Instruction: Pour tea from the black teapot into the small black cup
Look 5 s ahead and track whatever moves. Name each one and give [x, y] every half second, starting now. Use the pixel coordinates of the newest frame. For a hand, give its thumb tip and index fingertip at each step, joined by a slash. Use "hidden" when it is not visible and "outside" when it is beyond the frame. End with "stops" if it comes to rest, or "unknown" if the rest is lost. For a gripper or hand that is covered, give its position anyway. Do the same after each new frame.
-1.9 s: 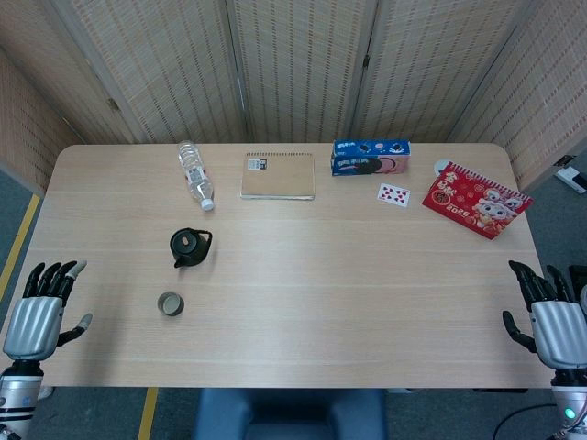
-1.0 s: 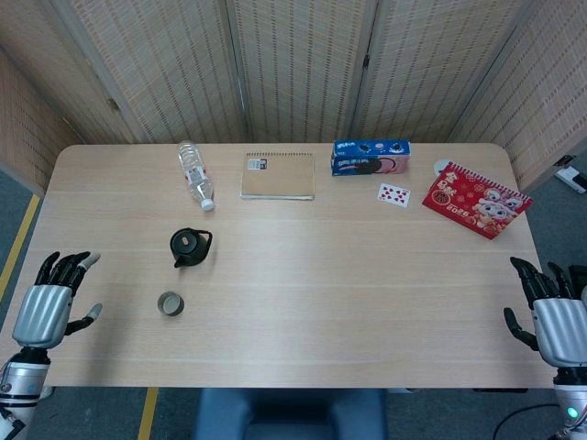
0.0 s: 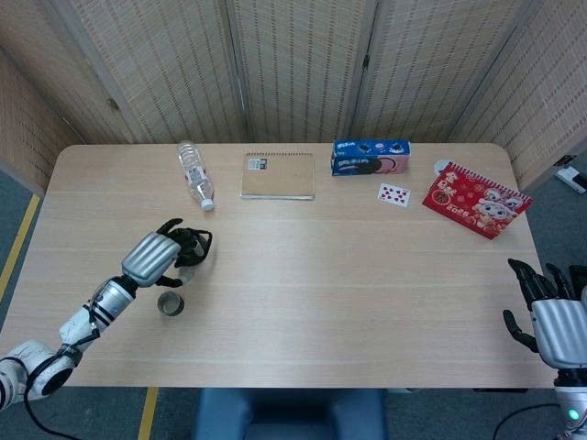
black teapot: [189, 247] [189, 247] [189, 247] [189, 247] [189, 247] [188, 247] [187, 247] [184, 247] [184, 248] [181, 251] [178, 253]
left robot hand: [191, 272]/[202, 253] [209, 277]/[216, 251] [215, 279]/[218, 251] [217, 280]/[218, 253] [213, 274]/[214, 248] [199, 260]/[196, 235] [191, 251]/[187, 224] [189, 240]/[181, 212] [186, 241]/[172, 222] [172, 248]/[159, 235] [168, 259]/[155, 243]

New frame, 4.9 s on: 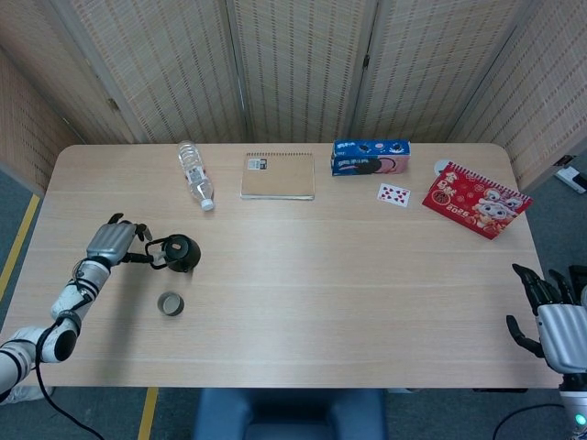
left robot hand: [166, 254]/[150, 240] [178, 278]/[173, 254] [172, 274]/[168, 252] [166, 270]/[163, 247] [161, 262]/[156, 232] [159, 265]/[149, 242] [163, 268]/[154, 247] [172, 286]/[168, 260] [174, 290]/[169, 264] [176, 293]/[171, 267] [174, 295]/[169, 269]
right robot hand: [509, 316]/[513, 264] [518, 310]/[524, 257] [518, 313]/[524, 260] [519, 316]/[525, 264] stops

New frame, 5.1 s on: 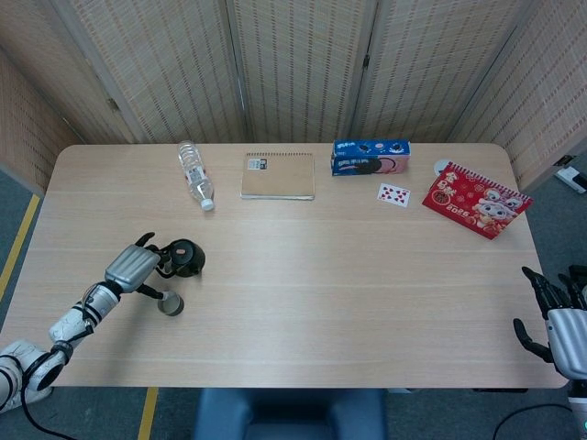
black teapot: [182, 258] [181, 259] [179, 260] [178, 262] [175, 263] [172, 261] [170, 263] [167, 262] [162, 257] [156, 256] [151, 262]
left robot hand: [173, 295]/[169, 269] [172, 299]/[168, 271] [172, 303]/[168, 273] [174, 303]/[168, 273] [176, 300]/[168, 270] [180, 288]/[168, 263] [187, 274]/[169, 258] [186, 267]/[166, 255] [176, 248]/[160, 249] [165, 241]/[153, 248] [163, 248]/[150, 254]
right robot hand: [515, 320]/[523, 268] [514, 319]/[521, 267] [514, 319]/[521, 267] [515, 318]/[522, 266] [516, 317]/[524, 266] [519, 317]/[527, 266] [520, 317]/[529, 266] [521, 317]/[530, 266] [526, 314]/[536, 263] [523, 312]/[533, 260] [517, 307]/[525, 254]

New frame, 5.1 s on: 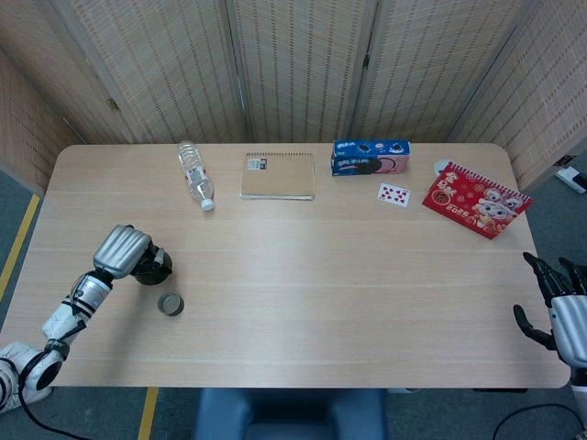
black teapot: [150, 263] [151, 269] [150, 271] [148, 275] stops
left robot hand: [162, 249]/[150, 255] [166, 258]/[151, 261] [166, 263]/[150, 266] [164, 269]/[149, 270] stops
right robot hand: [516, 306]/[524, 253] [515, 301]/[521, 247] [518, 304]/[526, 250] [522, 306]/[530, 253] [525, 308]/[534, 254] [526, 309]/[536, 255] [528, 308]/[538, 255] [529, 308]/[540, 255] stops

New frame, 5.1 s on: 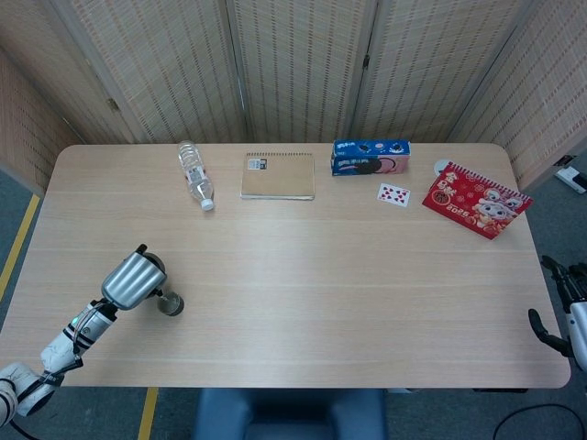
black teapot: [146, 274] [147, 275] [147, 274] [146, 274] [147, 274] [147, 274] [146, 274] [146, 275] [148, 274] [160, 272] [173, 265]
left robot hand: [163, 273]/[149, 273] [164, 274]/[150, 274] [164, 273]/[150, 273] [163, 273]/[149, 273] [164, 273]/[150, 273] [164, 273]/[150, 273] [163, 273]/[149, 273] [163, 274]/[149, 274] [165, 271]/[149, 272] [167, 259]/[153, 263] [171, 242]/[159, 251]

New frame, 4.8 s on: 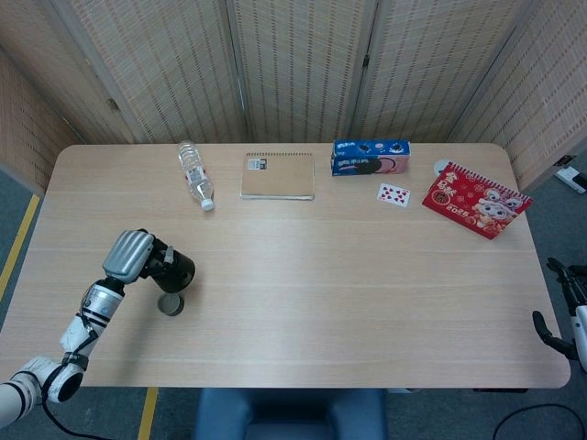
left robot hand: [171, 247]/[158, 255] [172, 235]/[161, 246] [175, 235]/[163, 245] [179, 237]/[167, 245] [188, 244]/[174, 250] [195, 253]/[179, 253] [197, 259]/[182, 254] [198, 260]/[186, 247] [196, 253]/[193, 223] [177, 240]/[172, 217] [127, 272]/[122, 248]
right robot hand: [536, 312]/[548, 258] [537, 312]/[550, 258] [535, 310]/[548, 258] [535, 309]/[548, 256] [536, 309]/[550, 256] [537, 310]/[550, 257] [536, 311]/[550, 258] [536, 310]/[549, 258] [537, 311]/[550, 258] [538, 308]/[551, 256] [526, 306]/[536, 255]

